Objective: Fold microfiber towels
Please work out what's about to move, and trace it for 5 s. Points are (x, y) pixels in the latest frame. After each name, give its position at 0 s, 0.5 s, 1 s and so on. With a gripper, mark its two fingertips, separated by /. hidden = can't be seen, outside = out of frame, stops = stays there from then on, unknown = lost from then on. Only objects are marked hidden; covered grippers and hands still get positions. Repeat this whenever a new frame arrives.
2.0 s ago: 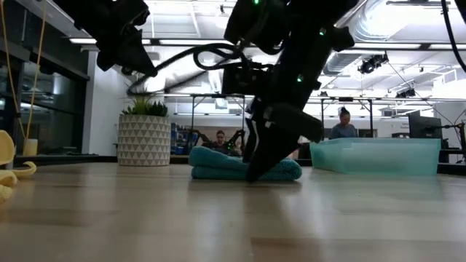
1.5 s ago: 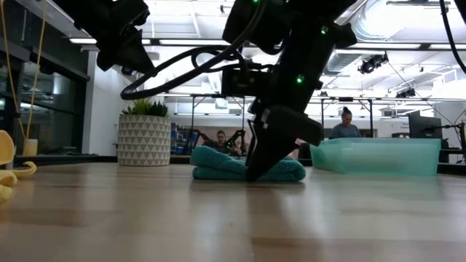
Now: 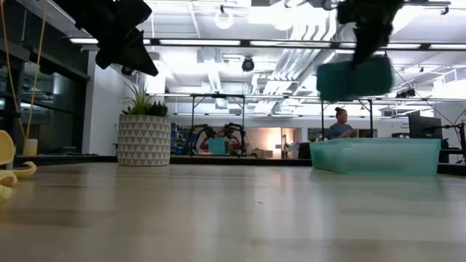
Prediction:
teal microfiber towel: (355, 79) (355, 105) (363, 132) (374, 144) (385, 148) (391, 152) (391, 155) stops
robot's left gripper: (157, 75)/(157, 75) (157, 74)/(157, 74) (157, 75)/(157, 75) (157, 75)/(157, 75) (156, 75)/(156, 75) (156, 76)/(156, 76) (156, 76)/(156, 76) (156, 76)/(156, 76) (156, 76)/(156, 76) (155, 76)/(155, 76) (145, 61)/(146, 50)
robot's right gripper: (349, 69)/(349, 69) (370, 112)/(370, 112) (363, 126)/(363, 126) (372, 138)/(372, 138) (392, 143)/(392, 143) (393, 144)/(392, 143) (388, 119)/(379, 116) (386, 128)/(386, 128) (399, 162)/(399, 162) (340, 94)/(340, 94) (295, 22)/(297, 36)

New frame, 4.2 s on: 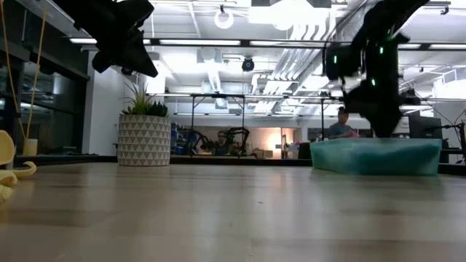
yellow microfiber towel: (7, 166) (7, 166) (7, 166) (7, 166) (10, 159) (20, 140) (29, 120) (71, 133) (113, 147) (154, 160) (156, 159)
robot's left gripper: (156, 76)/(156, 76) (152, 78)/(153, 77) (109, 54)/(103, 30) outside outside outside (91, 92)/(91, 92) (212, 27)/(212, 27) (135, 51)/(135, 51) (58, 132)/(58, 132) (93, 126)/(93, 126)
robot's right gripper: (388, 150)/(388, 150) (319, 61)/(320, 61) (284, 23)/(287, 44) (279, 38)/(284, 59) (281, 40)/(285, 60) (281, 41)/(286, 61) (281, 41)/(285, 61) (279, 40)/(285, 60) (280, 41)/(285, 61) (267, 85)/(268, 100) (262, 125)/(245, 121)

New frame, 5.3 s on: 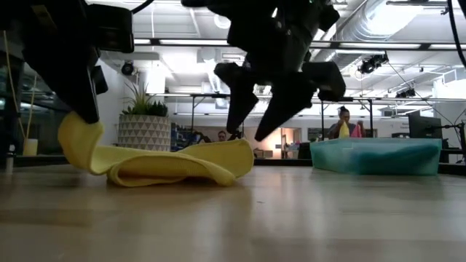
yellow microfiber towel: (157, 159) (158, 159) (160, 160) (177, 131) (202, 82) (223, 67) (218, 32) (210, 77) (205, 168) (194, 163) (198, 160)
robot's left gripper: (97, 125)/(97, 125) (99, 125)/(99, 125) (100, 125)/(100, 125) (137, 64)/(137, 64) outside outside outside (128, 23)/(128, 23) (137, 110)/(137, 110) (150, 108)/(150, 108) (150, 104)/(150, 104)
robot's right gripper: (256, 138)/(231, 132) (262, 154)/(238, 146) (261, 154)/(257, 153) (270, 95)/(270, 95) (285, 1)/(285, 1) outside outside (321, 20)/(321, 20) (308, 115)/(308, 115) (301, 130)/(301, 130) (299, 105)/(299, 105)

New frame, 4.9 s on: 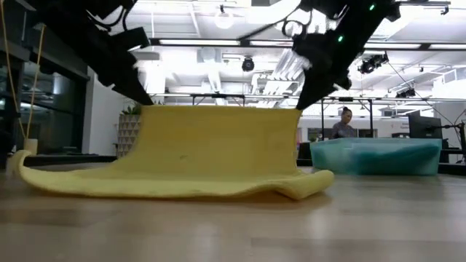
yellow microfiber towel: (197, 162) (203, 156) (202, 154) (195, 161) (192, 169) (191, 178) (190, 178) (187, 178) (184, 178) stops
robot's left gripper: (151, 105)/(151, 105) (127, 100)/(127, 100) (86, 106)/(86, 106) (57, 130)/(57, 130) (40, 148)/(39, 148) (36, 122)/(1, 110) (105, 122)/(92, 121) (79, 169)/(78, 169) outside (70, 83)/(70, 83) (116, 132)/(113, 131)
robot's right gripper: (299, 111)/(299, 111) (326, 95)/(326, 95) (349, 111)/(349, 111) (366, 123)/(366, 123) (368, 123)/(367, 125) (388, 108)/(377, 134) (333, 99)/(332, 114) (328, 101)/(329, 115) (330, 102)/(331, 116) (324, 102)/(325, 116) (315, 105)/(318, 117)

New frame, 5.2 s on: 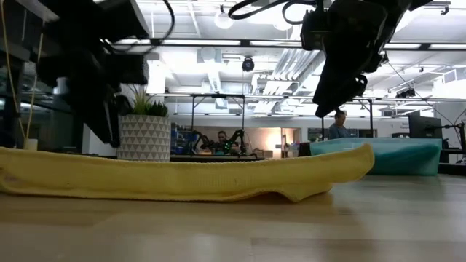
yellow microfiber towel: (182, 178) (182, 177) (179, 175) (181, 175) (188, 175) (214, 170) (231, 157) (232, 149) (237, 152) (241, 158) (243, 164)
robot's left gripper: (116, 145)/(109, 142) (110, 175)/(100, 172) (108, 177)/(107, 177) (107, 177)/(107, 177) (102, 179)/(102, 179) (128, 169)/(128, 169) (146, 135)/(146, 135) (126, 112)/(126, 112) (118, 137)/(118, 137) (121, 136)/(121, 136) (103, 141)/(86, 139)
robot's right gripper: (315, 105)/(318, 117) (314, 105)/(318, 117) (312, 128)/(316, 137) (294, 172)/(298, 174) (301, 183)/(301, 183) (311, 170)/(311, 170) (315, 133)/(315, 133) (331, 122)/(331, 122) (346, 141)/(346, 141) (354, 141)/(354, 141) (373, 130)/(365, 144)

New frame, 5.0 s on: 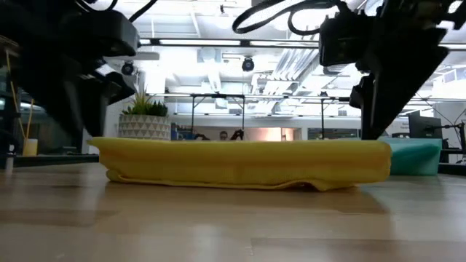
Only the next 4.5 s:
yellow microfiber towel: (243, 164) (243, 164) (243, 165) (239, 169) (239, 169) (236, 171) (234, 173) stops
robot's left gripper: (103, 141)/(86, 139) (144, 84)/(129, 78) (156, 162)/(152, 163) (151, 181)/(151, 181) (154, 180)/(152, 180) (157, 177)/(154, 180) (149, 170)/(140, 172) (136, 120)/(125, 118) (113, 160)/(112, 160) (99, 175)/(99, 175)
robot's right gripper: (373, 130)/(365, 144) (339, 96)/(337, 109) (315, 136)/(318, 145) (325, 153)/(324, 153) (320, 134)/(316, 137) (318, 174)/(314, 174) (329, 161)/(323, 163) (374, 135)/(367, 139) (389, 132)/(397, 155) (370, 163)/(394, 188)

